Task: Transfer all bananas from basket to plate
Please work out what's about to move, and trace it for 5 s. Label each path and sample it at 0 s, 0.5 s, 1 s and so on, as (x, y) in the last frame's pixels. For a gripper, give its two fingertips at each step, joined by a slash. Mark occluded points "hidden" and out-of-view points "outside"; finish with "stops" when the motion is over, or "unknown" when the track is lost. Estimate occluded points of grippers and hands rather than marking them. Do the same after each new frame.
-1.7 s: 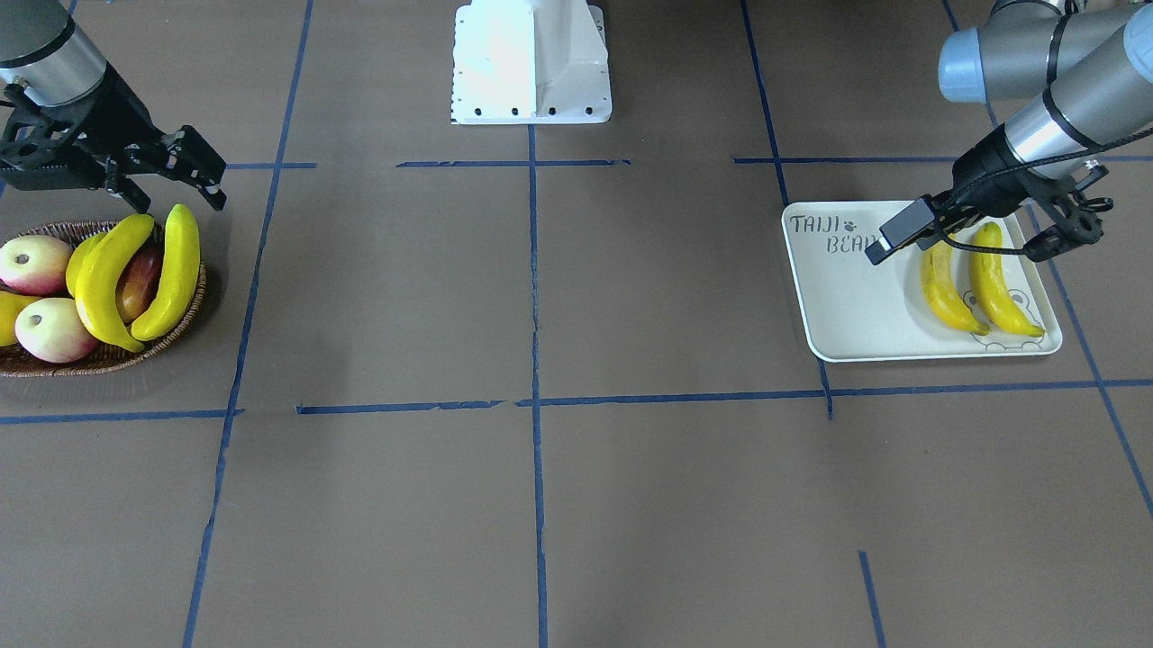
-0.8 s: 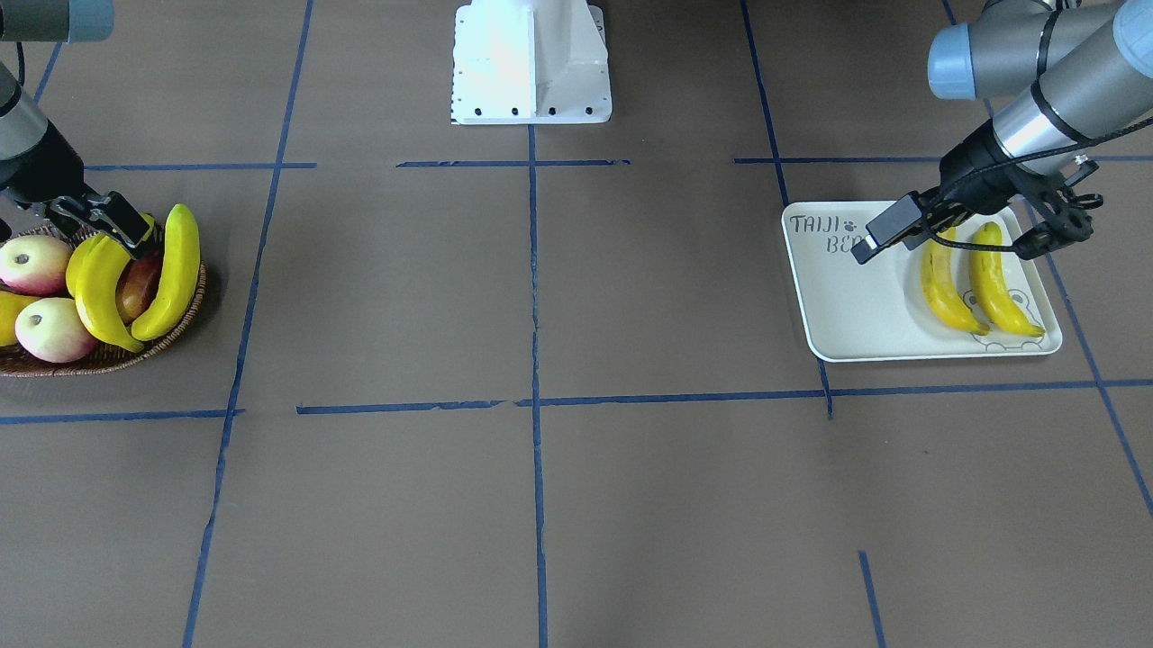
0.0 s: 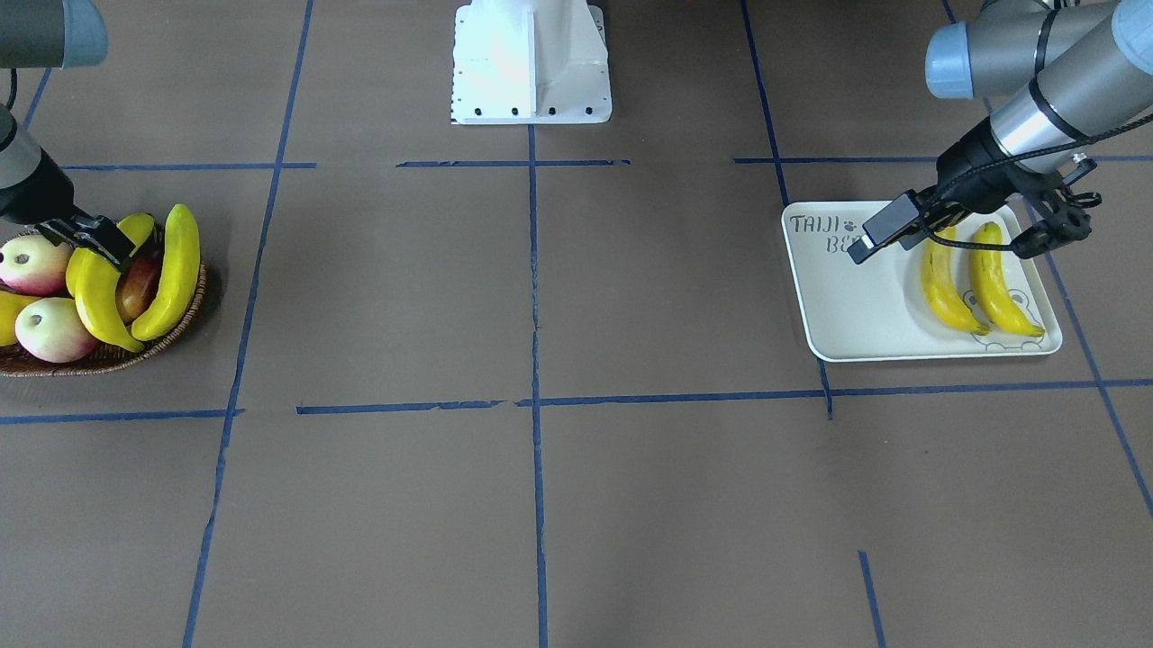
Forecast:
curved yellow banana: (104, 284) (104, 284) (104, 284) (102, 284) (102, 282) (169, 272) (236, 261) (304, 248) (376, 227) (447, 205) (507, 187)
robot's left gripper: (899, 246)/(854, 258) (897, 246)/(852, 258) (896, 246)/(851, 258) (895, 247)/(850, 259) (894, 249)/(849, 261) (890, 249)/(844, 261) (864, 252)/(817, 262) (781, 238)/(731, 246) (704, 217)/(659, 220) (607, 200)/(563, 198) (574, 208)/(528, 208)
robot's right gripper: (124, 266)/(63, 242) (134, 262)/(74, 238) (135, 267)/(76, 243) (138, 267)/(84, 245) (127, 262)/(97, 251) (107, 257)/(77, 247) (162, 255)/(129, 253) (341, 205)/(307, 215) (460, 170)/(427, 182) (510, 160)/(477, 172) (519, 155)/(487, 167)

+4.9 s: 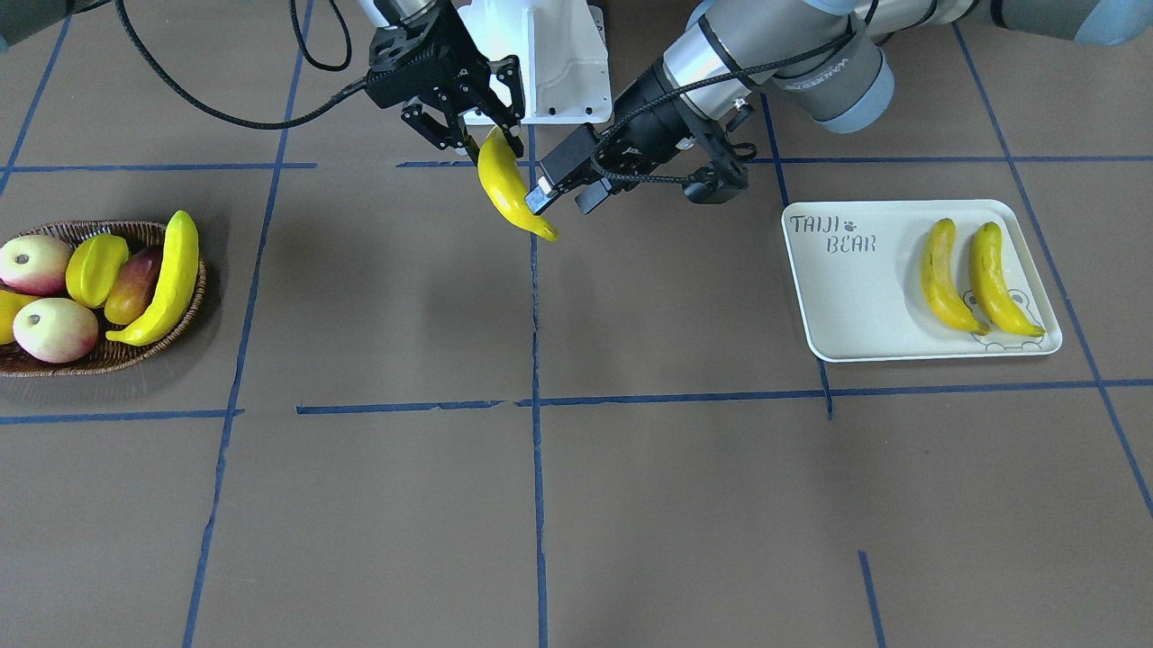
curved yellow banana: (506, 187) (508, 186) (510, 185) (511, 184) (512, 184) (558, 202) (618, 226) (678, 250) (760, 261) (843, 272) (914, 281)
robot's left gripper: (578, 208)/(532, 207) (555, 201)/(508, 200) (540, 195)/(491, 194) (532, 203)/(488, 203) (515, 204)/(492, 203) (517, 206)/(495, 205) (552, 235)/(530, 237) (683, 280)/(663, 288) (823, 305)/(801, 313) (901, 305)/(878, 312) (913, 303)/(891, 311)
robot's right gripper: (519, 156)/(486, 168) (523, 152)/(490, 165) (523, 152)/(491, 164) (523, 152)/(491, 164) (523, 150)/(491, 163) (532, 128)/(475, 153) (519, 106)/(453, 137) (463, 148)/(395, 166) (444, 161)/(375, 176) stops

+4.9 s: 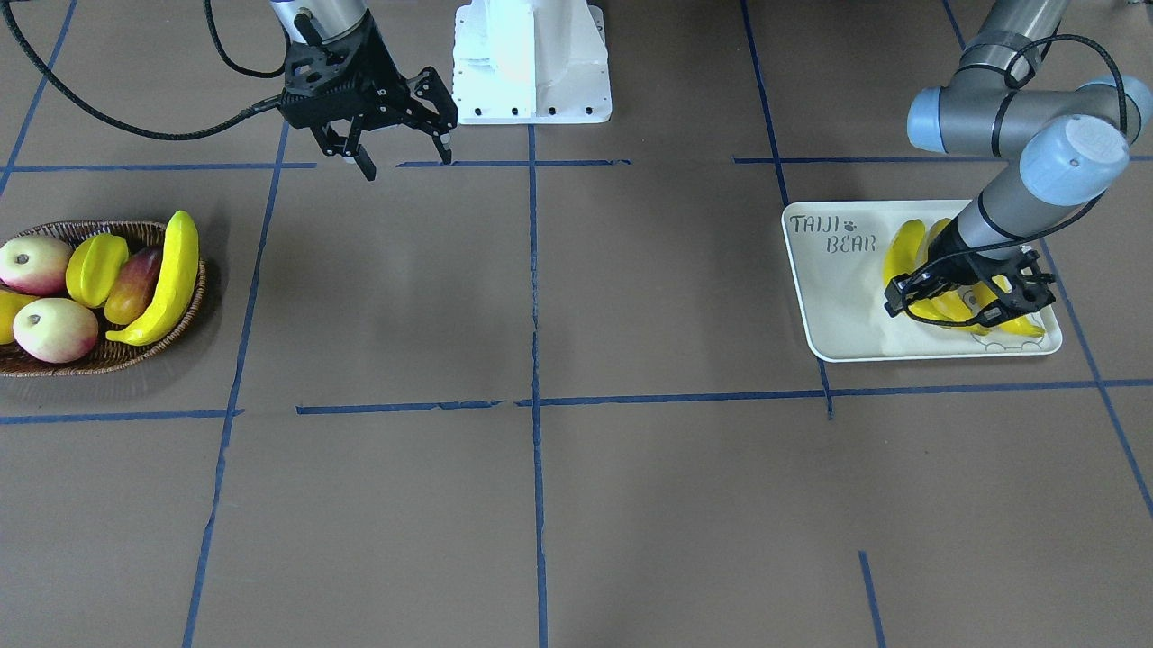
robot's left gripper: (911, 304)/(889, 312) (931, 299)/(897, 310) (935, 288)/(884, 304) (899, 282)/(846, 298) (862, 283)/(808, 300) (841, 274)/(787, 292) (817, 267)/(763, 284) stops
robot's right gripper: (446, 162)/(376, 177) (446, 161)/(377, 177) (442, 163)/(372, 178) (379, 180)/(310, 190) (281, 205)/(208, 205) (245, 239)/(171, 233) (230, 257)/(156, 252) (228, 261)/(154, 256) (219, 261)/(162, 258) (209, 260)/(162, 257) (204, 259)/(172, 257)

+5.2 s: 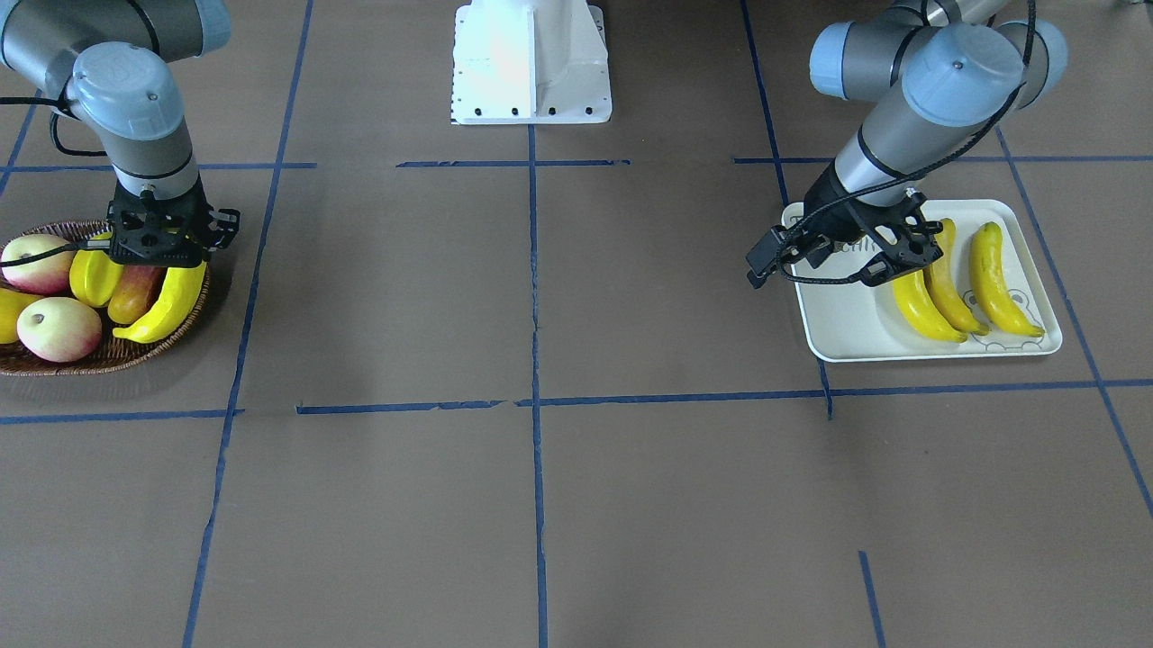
slender bright yellow banana: (177, 283) (217, 278) (282, 259) (398, 208) (482, 169) (507, 151) (532, 134) (545, 126) (545, 126) (559, 135) (582, 151)
robot's left gripper: (808, 264)/(754, 282) (805, 265)/(751, 282) (769, 258)/(715, 272) (703, 238)/(656, 243) (660, 213)/(620, 215) (601, 184)/(563, 188) (577, 175)/(540, 177) (565, 166)/(527, 168) (553, 164)/(525, 164) stops
robot's right gripper: (205, 257)/(173, 255) (210, 243)/(176, 242) (306, 217)/(272, 221) (431, 156)/(400, 167) (504, 110)/(476, 129) (532, 91)/(506, 115) (551, 69)/(526, 96) (554, 63)/(530, 91) (554, 64)/(530, 91) (555, 61)/(530, 89) (558, 33)/(507, 92)

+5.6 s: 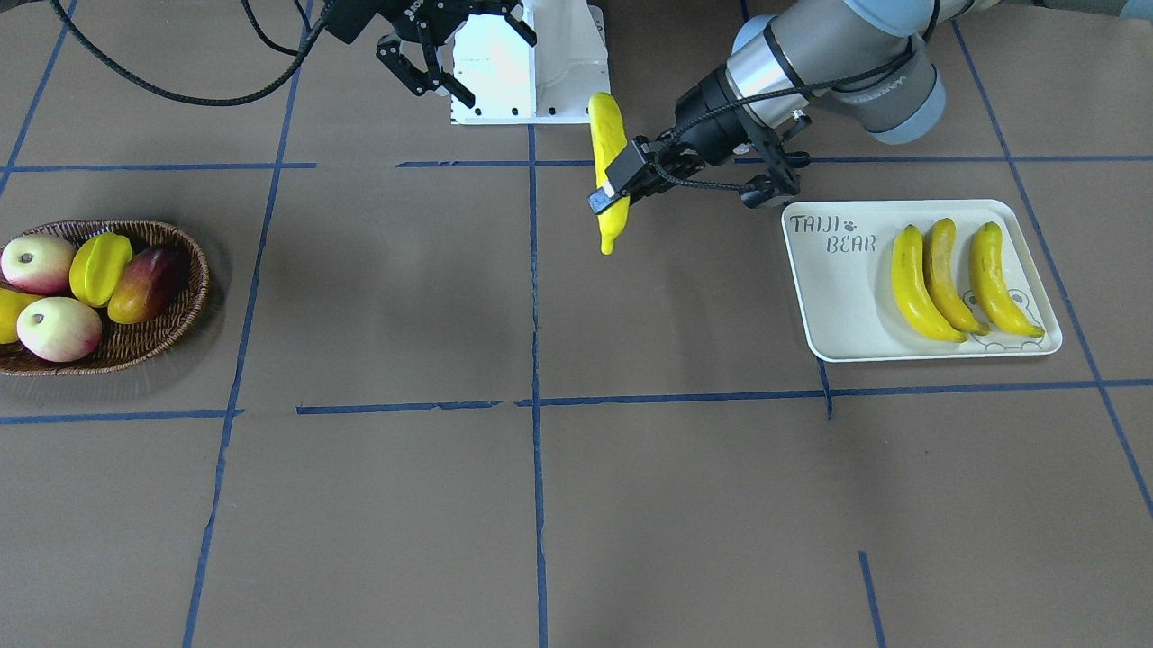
slender bright yellow banana: (611, 171) (689, 204) (767, 237) (845, 271) stops
robot's left gripper: (612, 208)/(594, 208) (705, 269)/(685, 271) (813, 302)/(789, 308) (861, 294)/(836, 301) (874, 287)/(837, 297) (906, 263)/(840, 272) (1024, 238)/(945, 240) outside/(1093, 229) outside outside outside
robot's right gripper: (534, 45)/(477, 102) (476, 116)/(410, 152) (407, 162)/(334, 185) (397, 169)/(324, 191) (395, 170)/(321, 191) (334, 195)/(257, 211) (154, 223)/(66, 241) outside outside outside outside

